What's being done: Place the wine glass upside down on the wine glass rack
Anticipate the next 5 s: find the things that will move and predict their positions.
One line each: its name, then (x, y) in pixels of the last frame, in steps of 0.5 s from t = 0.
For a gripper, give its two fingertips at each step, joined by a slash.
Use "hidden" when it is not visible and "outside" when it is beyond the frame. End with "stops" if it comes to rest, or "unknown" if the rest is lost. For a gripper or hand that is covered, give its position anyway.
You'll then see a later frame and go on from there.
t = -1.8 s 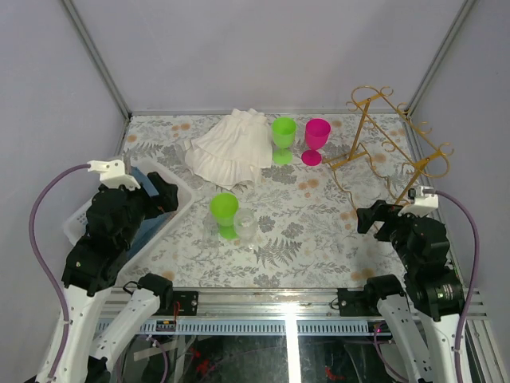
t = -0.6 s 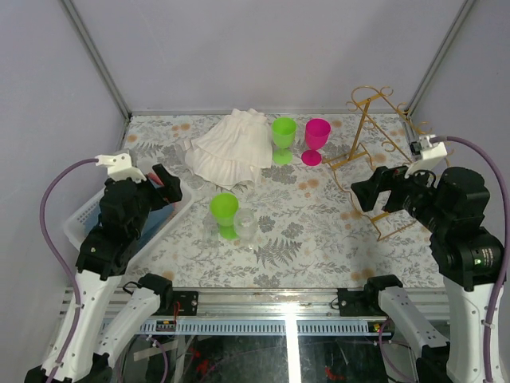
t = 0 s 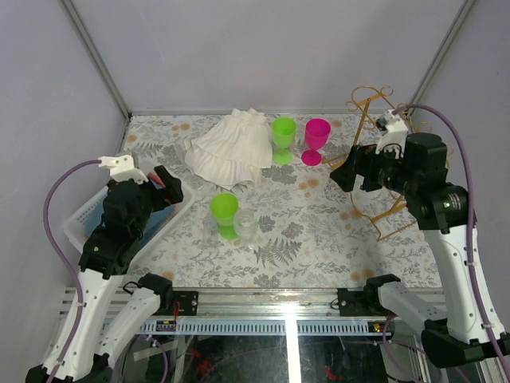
pink plastic wine glass: (316, 140) (316, 140) (316, 140) (316, 140) (316, 140) (314, 142) (312, 145) (309, 148) (304, 154) (298, 160) (293, 167)
gold wire wine glass rack: (389, 158) (389, 158) (389, 158) (389, 158) (389, 158) (389, 160) (390, 162) (391, 165) (391, 167) stops
robot's left gripper: (149, 187)/(179, 179) (149, 192)/(179, 183) (146, 195)/(177, 185) (147, 196)/(177, 186) (147, 196)/(177, 186) (144, 196)/(175, 186) (142, 196)/(172, 185) (139, 196)/(170, 185) (136, 197)/(165, 185) (139, 197)/(168, 185) (140, 197)/(169, 185)
robot's right gripper: (331, 174)/(355, 169) (291, 190)/(318, 183) (293, 174)/(320, 171) (304, 157)/(330, 157) (304, 146)/(329, 147) (308, 135)/(332, 136) (306, 130)/(327, 130) (302, 140)/(324, 138) (288, 160)/(308, 153) (285, 163)/(305, 155) (280, 163)/(299, 155)

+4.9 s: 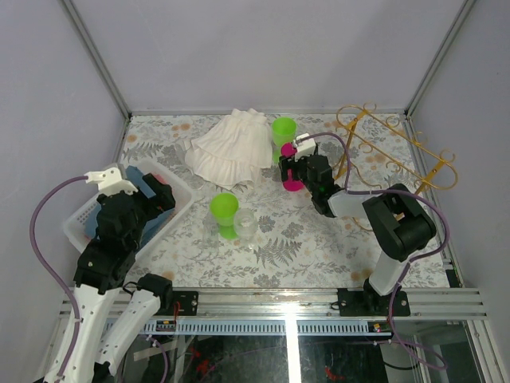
pink plastic wine glass: (292, 165) (301, 178) (314, 190) (328, 192) (331, 187) (329, 184) (325, 182) (312, 190) (305, 206) (308, 227) (308, 233)
robot's left gripper: (139, 197)/(169, 185) (143, 192)/(173, 180) (169, 180)/(196, 175) (238, 193)/(265, 197) (264, 190)/(286, 193) (287, 196)/(299, 199) (295, 196)/(295, 196) (278, 188)/(278, 188) (264, 177)/(264, 177) (282, 195)/(283, 196) (285, 197)/(286, 197)
robot's right gripper: (280, 163)/(300, 155) (282, 174)/(302, 163) (301, 191)/(323, 181) (311, 195)/(333, 186) (312, 184)/(332, 174) (312, 180)/(329, 168) (309, 183)/(326, 169) (319, 200)/(340, 184) (341, 203)/(365, 189) (312, 207)/(323, 199) (289, 211)/(294, 207)

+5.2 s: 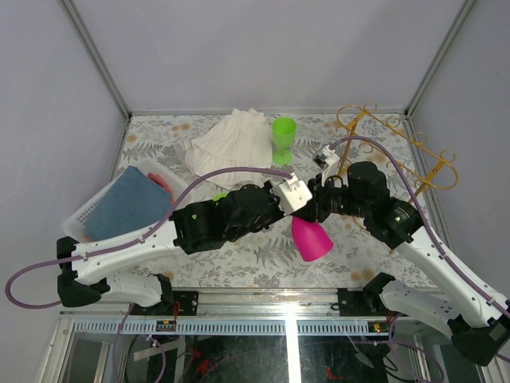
pink plastic wine glass: (308, 233) (310, 231) (309, 228) (315, 227) (322, 212) (322, 190) (324, 167) (328, 157) (332, 157) (339, 187) (344, 226)
robot's left gripper: (285, 197)/(285, 197) (286, 196)/(286, 196) (283, 190)/(285, 193) (276, 167)/(292, 183) (256, 132)/(278, 143) (238, 141)/(264, 151) stops
robot's right gripper: (288, 210)/(290, 208) (292, 207)/(292, 207) (292, 200)/(292, 200) (303, 203)/(303, 203) (318, 193)/(318, 193) (316, 170)/(316, 170) (320, 139)/(320, 139) (336, 138)/(336, 138) (343, 138)/(343, 138) (338, 144)/(347, 146) (342, 152)/(353, 152)

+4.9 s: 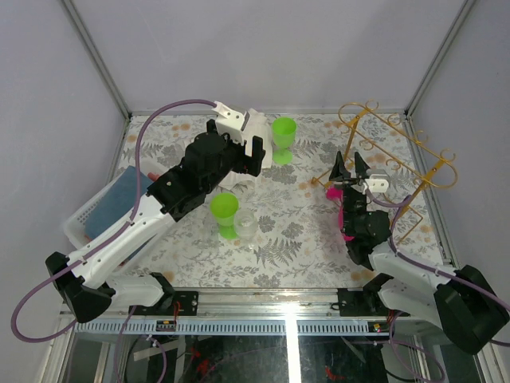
pink plastic wine glass: (345, 217) (337, 244) (323, 257) (317, 263) (315, 266) (314, 268) (314, 263) (311, 239) (308, 197) (316, 165) (321, 153)
robot's right gripper: (340, 151)/(356, 151) (334, 165)/(342, 164) (310, 195)/(323, 187) (295, 237)/(309, 228) (296, 252)/(308, 246) (301, 252)/(307, 249) (302, 248)/(302, 248) (301, 221)/(301, 221) (308, 178)/(308, 178) (317, 147)/(317, 147) (325, 139)/(325, 139)

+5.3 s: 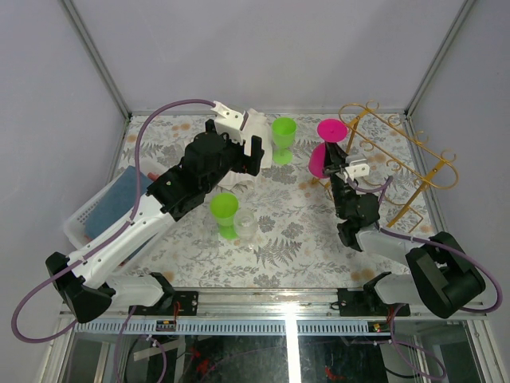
pink plastic wine glass: (325, 150) (333, 151) (339, 151) (333, 149) (334, 146) (335, 144) (333, 144) (331, 144) (334, 145) (338, 152) (339, 147)
robot's right gripper: (330, 137)/(330, 137) (342, 135)/(342, 135) (347, 137)/(347, 137) (339, 134)/(339, 134) (339, 131)/(339, 131) (347, 132)/(347, 132) (341, 136)/(341, 136) (336, 129)/(336, 129) (343, 130)/(343, 130) (342, 138)/(349, 138) (328, 148)/(350, 145)

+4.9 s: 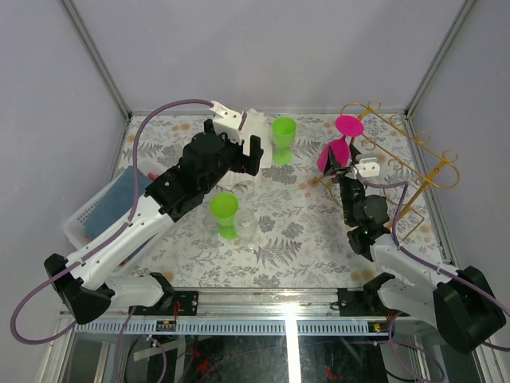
robot's left gripper: (233, 139)/(261, 148) (232, 138)/(260, 148) (224, 133)/(253, 140) (193, 154)/(224, 154) (189, 159)/(220, 157) (186, 159)/(216, 156) (185, 159)/(214, 155) (186, 160)/(214, 156) (185, 157)/(213, 154) (216, 153)/(242, 152) (241, 148)/(259, 148)
robot's right gripper: (330, 146)/(350, 144) (312, 176)/(336, 162) (292, 196)/(313, 177) (272, 171)/(297, 160) (271, 147)/(296, 147) (272, 141)/(297, 142) (273, 131)/(296, 131) (271, 134)/(291, 130) (268, 138)/(291, 130) (282, 133)/(306, 125) (283, 138)/(303, 129)

